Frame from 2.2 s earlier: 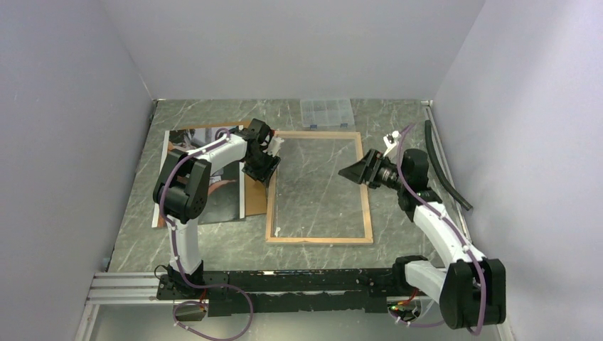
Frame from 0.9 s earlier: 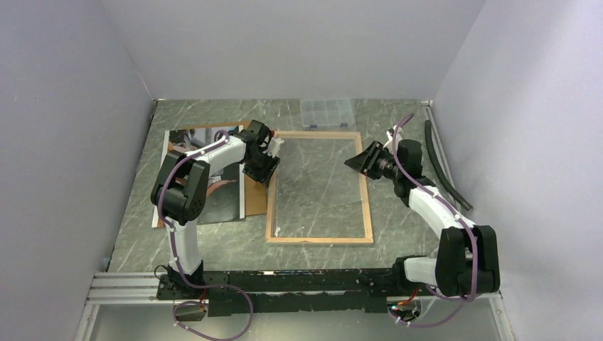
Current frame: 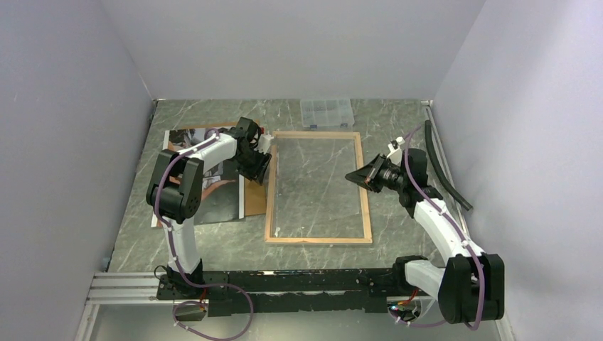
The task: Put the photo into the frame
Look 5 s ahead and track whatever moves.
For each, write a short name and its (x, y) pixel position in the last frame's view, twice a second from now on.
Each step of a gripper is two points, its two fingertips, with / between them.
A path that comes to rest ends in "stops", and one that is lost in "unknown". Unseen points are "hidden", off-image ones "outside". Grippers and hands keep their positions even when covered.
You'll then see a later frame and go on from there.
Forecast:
robot's right gripper: (346, 176)/(347, 176) (346, 179)/(346, 179) (346, 183)/(346, 183) (347, 183)/(347, 183) (348, 186)/(348, 186) (349, 190)/(349, 190) (347, 195)/(351, 198) (343, 194)/(357, 201) (344, 197)/(366, 205) (347, 194)/(366, 200) (354, 194)/(360, 196)

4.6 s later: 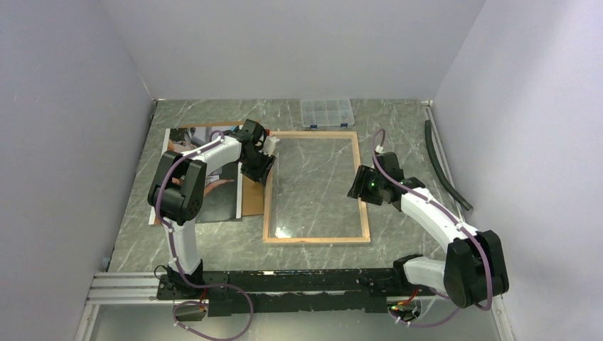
robot's left gripper: (257, 181)/(265, 185) (257, 181)/(265, 185) (257, 181)/(265, 185) (257, 181)/(265, 185) (257, 181)/(265, 185) (258, 181)/(265, 185) (259, 173)/(267, 177) (261, 161)/(269, 165) (257, 167)/(265, 171) stops
robot's right gripper: (349, 194)/(362, 198) (354, 194)/(360, 196) (354, 194)/(359, 196) (355, 189)/(359, 190) (354, 184)/(357, 185) (355, 179)/(356, 179) (346, 175)/(358, 178) (358, 156)/(374, 161) (359, 169)/(368, 172) stops

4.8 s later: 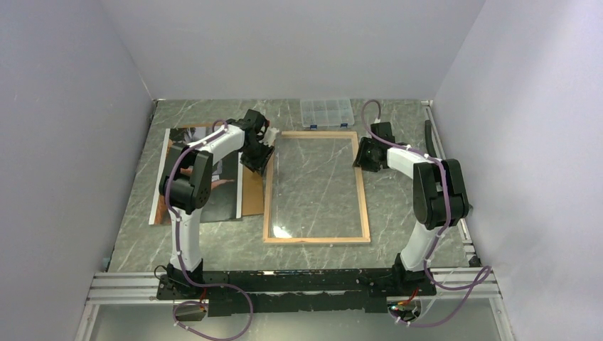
robot's right gripper: (355, 166)/(363, 168) (357, 166)/(364, 168) (357, 164)/(362, 166) (350, 165)/(365, 169) (351, 174)/(366, 179) (347, 179)/(360, 183) (346, 176)/(358, 181) (329, 171)/(338, 176) (345, 164)/(359, 169) (345, 171)/(358, 175) (329, 168)/(340, 173)

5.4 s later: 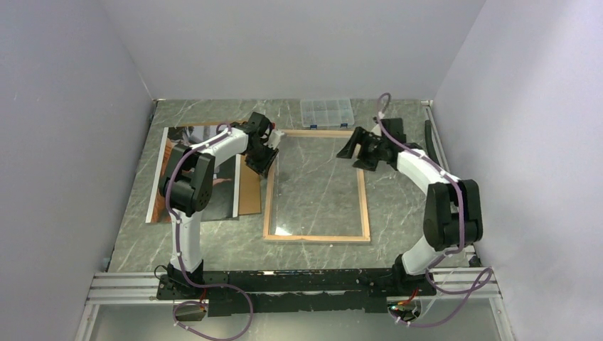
wooden picture frame: (317, 184) (317, 184) (315, 179) (308, 167) (299, 158) (289, 155) (294, 157) (294, 159) (289, 159) (283, 159) (281, 157)
clear plastic sheet: (317, 184) (317, 184) (315, 179) (308, 167) (299, 158) (289, 155) (284, 156) (291, 158) (284, 158) (278, 158) (276, 157)
brown backing board: (210, 169) (210, 169) (208, 169) (205, 168) (204, 168) (204, 168) (204, 168) (200, 168) stops
robot's left gripper: (261, 174)/(267, 177) (261, 174)/(267, 177) (262, 174)/(268, 177) (257, 173)/(262, 176) (256, 173)/(261, 176) (256, 173)/(261, 175) (258, 175)/(263, 177) (251, 173)/(261, 176) (255, 123)/(273, 133) (275, 138)/(293, 149) (278, 153)/(296, 165)
robot's right gripper: (338, 156)/(353, 165) (352, 172)/(371, 185) (346, 168)/(364, 181) (343, 132)/(351, 144) (332, 127)/(335, 136) (324, 120)/(318, 130) (300, 141)/(300, 157) (300, 139)/(304, 154) (299, 137)/(302, 153) (290, 134)/(289, 147) (286, 128)/(285, 142)

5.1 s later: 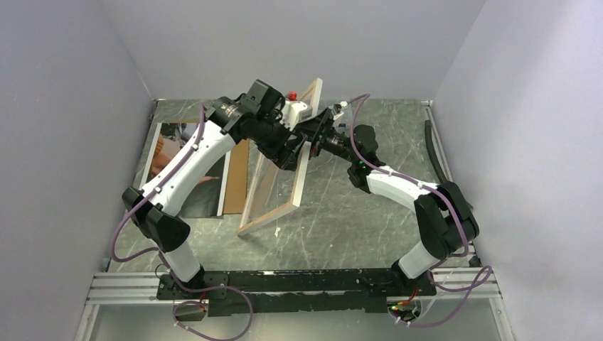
wooden picture frame: (280, 156) (280, 156) (279, 168) (279, 180) (282, 183) (285, 185) (288, 187) stops
clear plastic sheet: (275, 156) (270, 155) (265, 153) (261, 151) (268, 160) (275, 169) (281, 178) (285, 182) (288, 186) (289, 185) (297, 181)
robot's left gripper: (279, 153)/(296, 168) (268, 150)/(278, 160) (264, 146)/(264, 146) (260, 145)/(260, 145) (267, 157)/(267, 157) (275, 167)/(275, 167) (283, 174)/(283, 174) (285, 176)/(299, 183) (239, 159)/(252, 162) (232, 176)/(240, 180) (235, 183)/(239, 185)
robot's right gripper: (285, 128)/(284, 142) (286, 128)/(285, 142) (300, 142)/(302, 155) (325, 182)/(335, 193) (330, 191)/(341, 201) (318, 195)/(337, 204) (308, 154)/(319, 168) (307, 155)/(316, 171) (315, 181)/(316, 182) (327, 187)/(327, 187) (337, 178)/(337, 178)

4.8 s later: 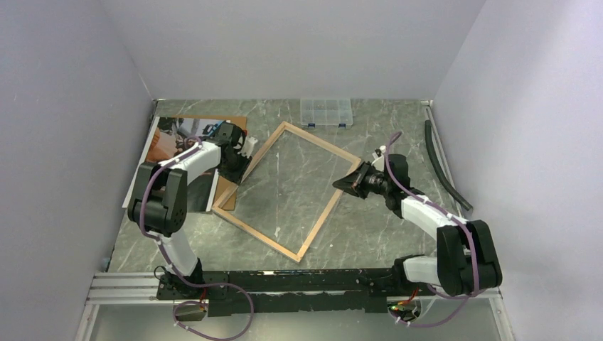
wooden picture frame: (288, 187) (295, 187) (307, 192) stops
clear plastic sheet: (290, 185) (311, 173) (318, 168) (325, 155) (341, 90) (337, 66) (326, 56) (312, 51) (299, 63) (279, 112) (274, 158)
robot's left gripper: (234, 181)/(240, 184) (241, 188)/(243, 188) (254, 204)/(261, 204) (252, 196)/(268, 197) (242, 119)/(262, 133) (247, 115)/(265, 113) (250, 100)/(256, 94) (251, 86)/(252, 84) (245, 81)/(245, 81) (235, 95)/(235, 95) (249, 142)/(249, 142)
robot's right gripper: (334, 183)/(334, 184) (345, 163)/(345, 163) (353, 159)/(353, 160) (355, 152)/(355, 152) (357, 112)/(358, 112) (370, 68)/(370, 68) (355, 69)/(355, 69) (343, 73)/(343, 73) (325, 104)/(323, 105) (316, 181)/(322, 168) (328, 162)/(344, 134)

